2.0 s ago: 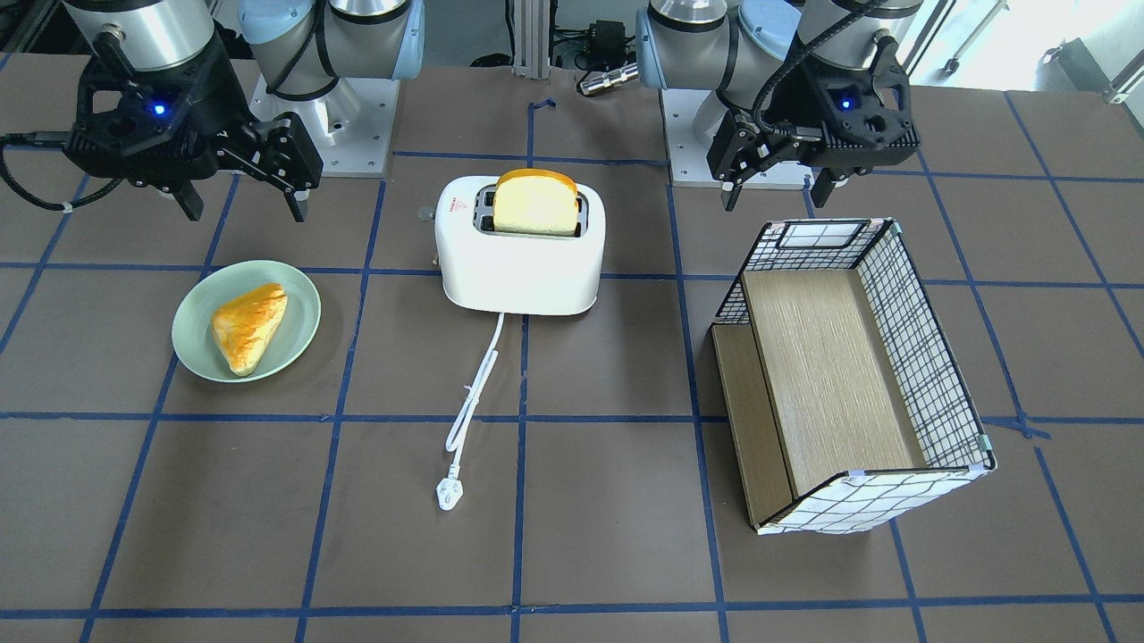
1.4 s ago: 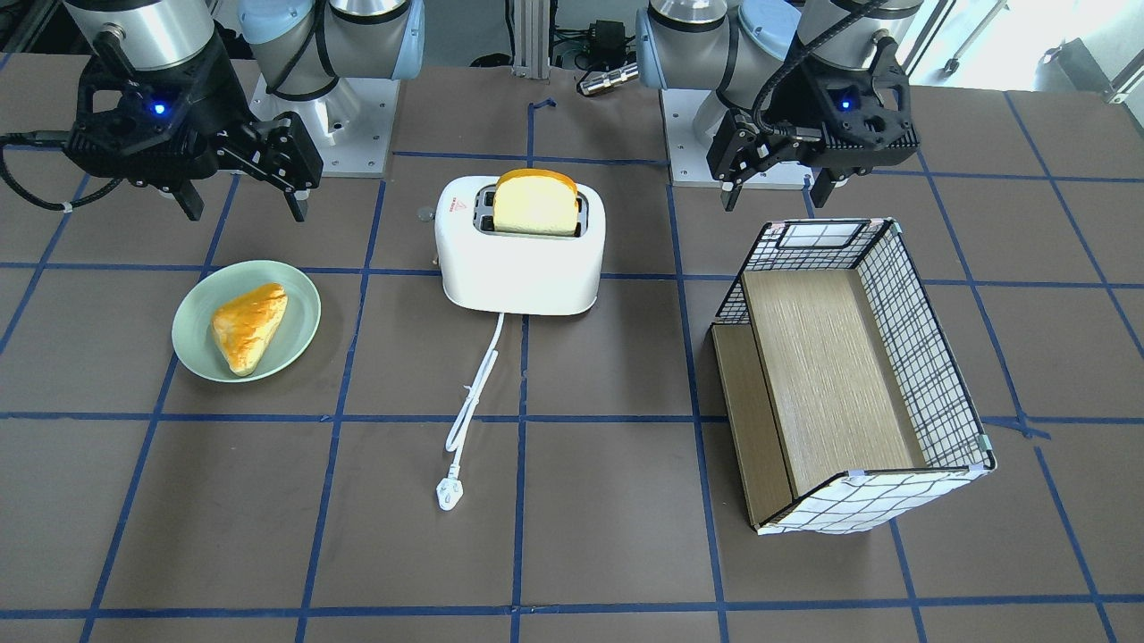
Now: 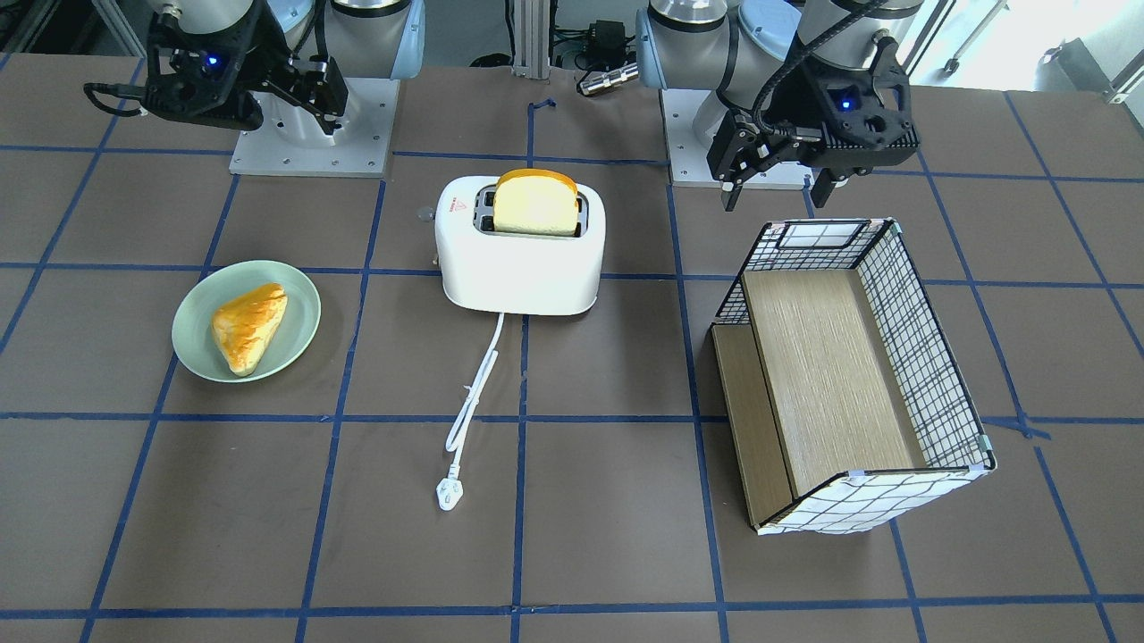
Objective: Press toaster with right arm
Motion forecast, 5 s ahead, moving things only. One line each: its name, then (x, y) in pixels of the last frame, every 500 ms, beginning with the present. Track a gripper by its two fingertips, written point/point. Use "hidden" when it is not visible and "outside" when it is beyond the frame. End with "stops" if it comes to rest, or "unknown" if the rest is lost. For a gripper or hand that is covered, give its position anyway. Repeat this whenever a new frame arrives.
slice of bread: (536, 205) (536, 205) (536, 205) (536, 205) (536, 205) (536, 205) (536, 205) (536, 211) (534, 220) (534, 229) (536, 214)
robot's right gripper: (331, 131)/(258, 122) (343, 131)/(300, 125) (375, 150)/(375, 150) (406, 186)/(406, 186) (414, 210)/(414, 210) (427, 213)/(427, 213) (426, 214)/(426, 214) (427, 217)/(427, 217) (431, 222)/(431, 222) (433, 229)/(433, 229) (430, 233)/(430, 233)

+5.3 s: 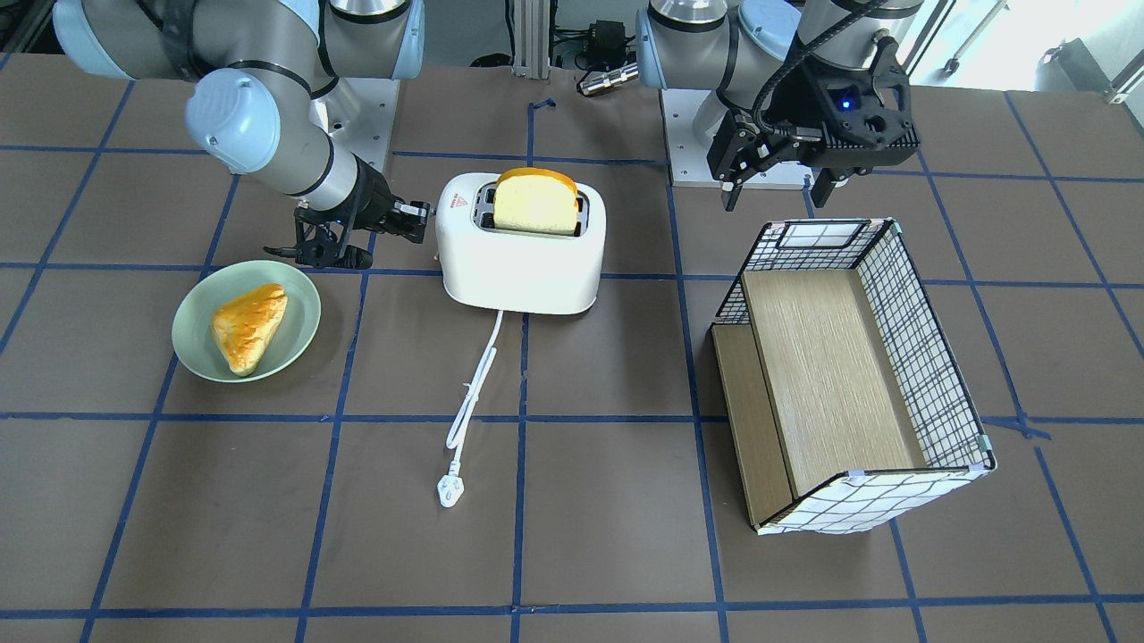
robot's right gripper: (421, 237)/(421, 237) (394, 236)/(381, 235) (359, 235)/(297, 230) (331, 224)/(242, 225) (312, 206)/(218, 214) (334, 194)/(243, 193) (338, 200)/(247, 199) (321, 225)/(226, 224) (318, 229)/(224, 227) (307, 233)/(212, 229) (296, 234)/(202, 229)

